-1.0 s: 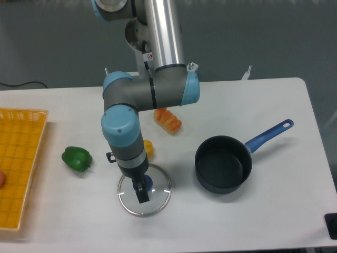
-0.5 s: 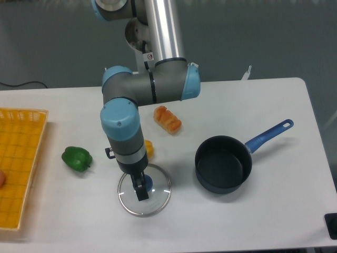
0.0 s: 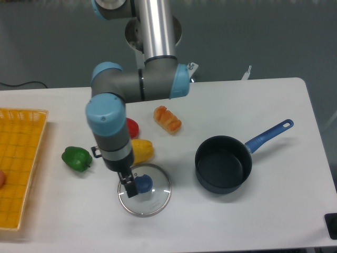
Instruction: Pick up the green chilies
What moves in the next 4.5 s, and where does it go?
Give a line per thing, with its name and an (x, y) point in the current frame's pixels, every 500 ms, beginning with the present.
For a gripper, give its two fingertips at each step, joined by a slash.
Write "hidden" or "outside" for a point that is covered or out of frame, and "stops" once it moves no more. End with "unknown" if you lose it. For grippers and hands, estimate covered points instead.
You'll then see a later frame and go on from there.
green bell pepper: (77, 159) (77, 159) (77, 159) (77, 159) (77, 159) (77, 159) (77, 158) (77, 158) (84, 162) (92, 167)
gripper: (136, 194)/(126, 168) (102, 190)/(92, 166) (79, 185)/(86, 158) (73, 174)/(83, 148) (73, 169)/(82, 144) (73, 171)/(81, 145) (74, 171)/(81, 147) (75, 168)/(80, 152) (76, 169)/(81, 152) (85, 176)/(89, 159)

